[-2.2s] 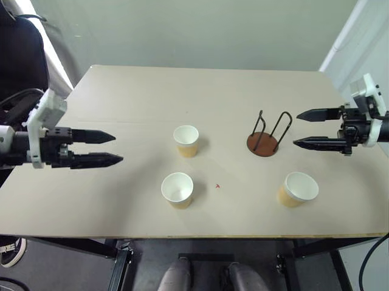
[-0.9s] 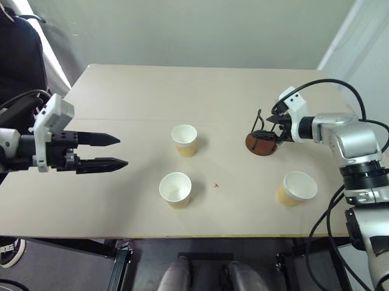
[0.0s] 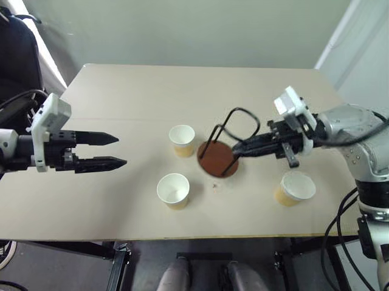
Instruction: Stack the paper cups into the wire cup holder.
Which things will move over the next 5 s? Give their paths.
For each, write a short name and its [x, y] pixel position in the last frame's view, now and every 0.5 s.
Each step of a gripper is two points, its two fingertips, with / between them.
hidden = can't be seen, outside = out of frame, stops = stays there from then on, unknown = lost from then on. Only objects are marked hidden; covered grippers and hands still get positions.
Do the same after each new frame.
wire cup holder with brown base: [223, 147] [219, 174] [217, 176] [218, 179] [218, 181] stops
tan and white paper cup: [295, 189] [294, 187] [294, 187] [294, 187] [293, 188] [292, 188] [292, 188] [282, 162] [251, 115] [235, 145] [221, 170]
left gripper: [119, 140]/[127, 162] [121, 142]/[129, 164] [119, 143]/[127, 166] [119, 140]/[127, 163] [130, 143]/[134, 169] [147, 153]/[145, 182] [144, 154]/[143, 183] [139, 153]/[138, 182] [136, 153]/[137, 181] [135, 155]/[136, 183] [135, 158]/[136, 188]
right gripper: [232, 149]/[233, 154] [225, 179]/[226, 185] [222, 183]/[225, 189] [226, 166]/[237, 189] [255, 162]/[270, 197] [291, 180]/[302, 214] [291, 188]/[296, 210] [290, 164]/[285, 173] [270, 114]/[262, 126] [246, 145]/[244, 155] [233, 156]/[239, 174]

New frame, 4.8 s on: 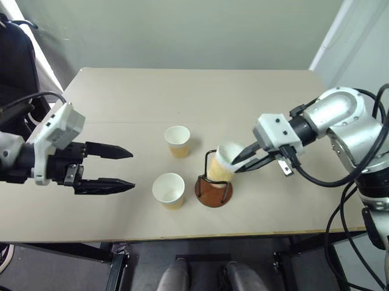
wire cup holder with brown base: [215, 182] [215, 182] [213, 181] [215, 181] [216, 181] [218, 182] [221, 183] stops
tan and white paper cup: [226, 164] [215, 179] [211, 179] [214, 179] [215, 179] [217, 179] [220, 181] [222, 180] [221, 180] [221, 180] [224, 180]
tan and white paper cup: [170, 192] [171, 191] [168, 192] [169, 192] [173, 172] [186, 118] [222, 150] [220, 160] [221, 167] [222, 175] [226, 175]
tan and white paper cup: [178, 142] [180, 142] [176, 142] [179, 142] [180, 142] [182, 142] [185, 142] [187, 142] stops
left gripper: [134, 156]/[136, 185] [137, 161]/[136, 193] [162, 188]/[151, 222] [165, 198]/[158, 220] [170, 181]/[170, 188] [181, 118]/[185, 128] [215, 151]/[218, 161] [215, 162]/[216, 172] [199, 141]/[199, 159] [179, 113]/[177, 142] [187, 138]/[184, 159]
right gripper: [232, 164]/[234, 172] [235, 144]/[247, 178] [286, 124]/[289, 153] [289, 125]/[289, 156] [292, 125]/[292, 156] [295, 124]/[294, 155] [300, 127]/[297, 158] [302, 130]/[298, 162] [302, 129]/[298, 161] [302, 128]/[297, 160] [298, 131]/[294, 162]

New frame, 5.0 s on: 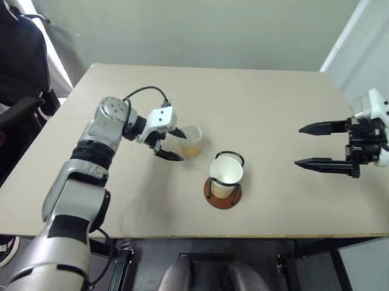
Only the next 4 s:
tan and white paper cup: [226, 175] [228, 175] [228, 175] [228, 171] [229, 170] stops
tan and white paper cup: [190, 141] [189, 138] [204, 147] [218, 145] [226, 147] [228, 151] [232, 158] [232, 163] [233, 165]
left gripper: [187, 138]/[184, 159] [189, 142]/[191, 145] [196, 144]/[201, 159] [211, 143]/[215, 158] [219, 146]/[222, 160] [222, 151]/[224, 164] [216, 147]/[214, 163] [153, 124]/[151, 147] [126, 119]/[123, 146]
right gripper: [298, 131]/[294, 162] [298, 133]/[293, 165] [301, 132]/[302, 169] [301, 136]/[301, 174] [300, 139]/[299, 176] [300, 140]/[298, 176] [302, 141]/[300, 177] [310, 150]/[314, 185] [314, 149]/[320, 185]

